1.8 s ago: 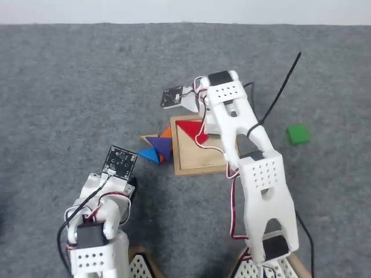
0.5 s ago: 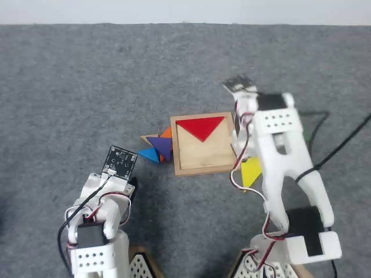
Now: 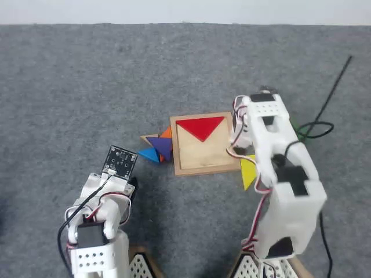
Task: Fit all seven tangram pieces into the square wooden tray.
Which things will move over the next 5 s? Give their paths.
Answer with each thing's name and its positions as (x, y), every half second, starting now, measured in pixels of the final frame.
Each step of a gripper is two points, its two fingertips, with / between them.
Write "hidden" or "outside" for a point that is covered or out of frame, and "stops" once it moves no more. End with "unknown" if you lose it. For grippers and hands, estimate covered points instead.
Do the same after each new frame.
large yellow triangle: (253, 169) (252, 170) (256, 163) (260, 155) (263, 148) (263, 148) (263, 148) (263, 147) (263, 147) (262, 147) hidden
right gripper: (249, 150)/(255, 149) (240, 147)/(247, 147) (245, 147)/(253, 146) (250, 146)/(259, 146) (255, 146)/(264, 146) (259, 136)/(273, 140) (256, 133)/(274, 141) (253, 134)/(271, 145) (253, 134)/(270, 145) (254, 134)/(270, 144) (236, 140)/(244, 141)

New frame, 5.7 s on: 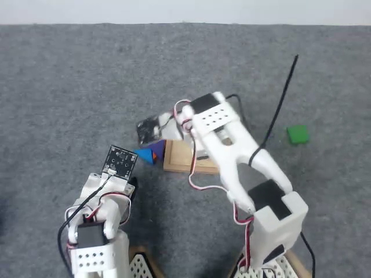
square wooden tray: (198, 143) (198, 143) (198, 143) (198, 143) (197, 143) (197, 143) (197, 143) (197, 143) (195, 140) (193, 135) (194, 134)
large red triangle: hidden hidden (198, 126) (198, 126) (198, 126) (198, 126) hidden hidden hidden (193, 119) (193, 118)
large yellow triangle: hidden (193, 151) (194, 152) (193, 151) (190, 148) (190, 147) (188, 147) (185, 151) (183, 143) (181, 125) (181, 123)
right gripper: (203, 151)/(197, 136) (204, 149)/(199, 135) (215, 134)/(222, 127) (211, 157)/(216, 151) (207, 155)/(212, 149) (205, 154)/(210, 148) (203, 156)/(206, 150) (202, 157)/(204, 151) (202, 148)/(205, 142) (206, 129)/(210, 123) (203, 123)/(208, 118)

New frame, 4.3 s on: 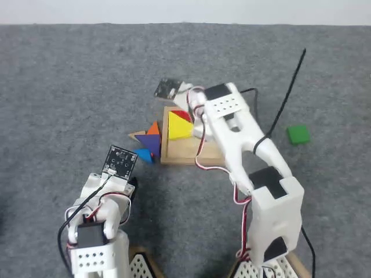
large yellow triangle: (181, 128) (182, 120) (180, 127) (179, 131) (179, 131) (179, 131) (179, 133) (178, 136) (179, 133) (182, 126) (183, 125)
right gripper: (204, 134)/(208, 127) (209, 122)/(213, 117) (195, 125)/(201, 120) (189, 128)/(195, 123) (193, 132)/(198, 127) (197, 136)/(202, 131) (195, 140)/(200, 135) (189, 145)/(194, 140) (192, 139)/(197, 134) (201, 126)/(206, 122) (205, 120)/(210, 115)

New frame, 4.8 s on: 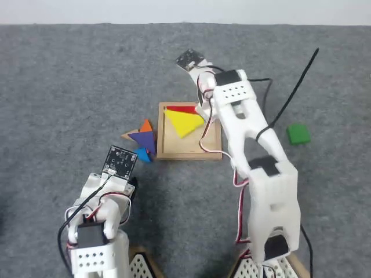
square wooden tray: (190, 131) (190, 131) (190, 131) (190, 131) (190, 131) (190, 131) (191, 125) (192, 122) stops
large red triangle: (191, 114) (191, 114) (191, 114) (191, 114) (191, 114) (191, 114) (189, 109) stops
large yellow triangle: (183, 122) (183, 128) (184, 134) (183, 135) (182, 133) (181, 132) (181, 124) (181, 120) stops
right gripper: (207, 119)/(212, 114) (202, 121)/(207, 116) (196, 123)/(202, 118) (197, 128)/(201, 123) (199, 134)/(202, 128) (201, 139)/(203, 133) (207, 124)/(210, 118) (208, 107)/(212, 101) (204, 115)/(208, 109) (203, 131)/(206, 125) (203, 130)/(207, 125)

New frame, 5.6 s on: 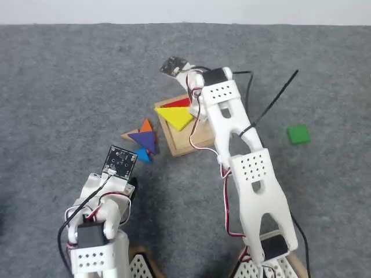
large yellow triangle: (178, 115) (179, 114) (178, 114) (176, 116) (178, 116) (176, 126) (177, 130) (178, 133) (194, 134) (216, 131) (230, 126)
purple triangle: (146, 140) (146, 140) (146, 140) (146, 140) (146, 140) (147, 144) (159, 156) stops
right gripper: (200, 117)/(204, 112) (200, 103)/(205, 99) (182, 108)/(188, 105) (168, 113)/(174, 110) (151, 125)/(157, 121) (153, 133)/(159, 129) (154, 137)/(159, 132) (152, 140)/(158, 135) (169, 141)/(174, 136) (199, 138)/(203, 132) (205, 139)/(209, 133)

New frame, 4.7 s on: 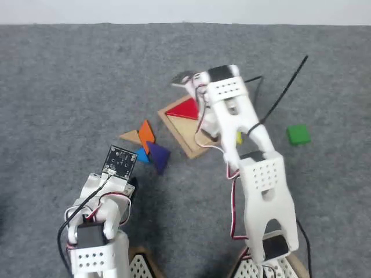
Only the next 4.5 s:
square wooden tray: (199, 122) (199, 122) (197, 125) (199, 134) (202, 144) (204, 150) (205, 152) (205, 152) (197, 152) (192, 152)
large red triangle: (190, 108) (190, 109) (190, 111) (191, 120) (192, 132) (194, 139) (195, 142) (194, 142) (187, 139) (184, 137)
large yellow triangle: (227, 129) (232, 124) (231, 127) (232, 133) (235, 140) hidden hidden (233, 147) (222, 154) (216, 158)
purple triangle: (158, 156) (158, 156) (158, 156) (158, 157) (158, 158) (158, 160) (158, 160) (158, 160) (155, 162) (151, 165)
right gripper: (214, 135)/(219, 129) (198, 141)/(202, 135) (186, 149)/(190, 143) (188, 160)/(193, 155) (194, 173)/(199, 167) (215, 163)/(221, 157) (231, 153)/(238, 149) (244, 144)/(251, 141) (240, 149)/(245, 145) (224, 156)/(230, 151)

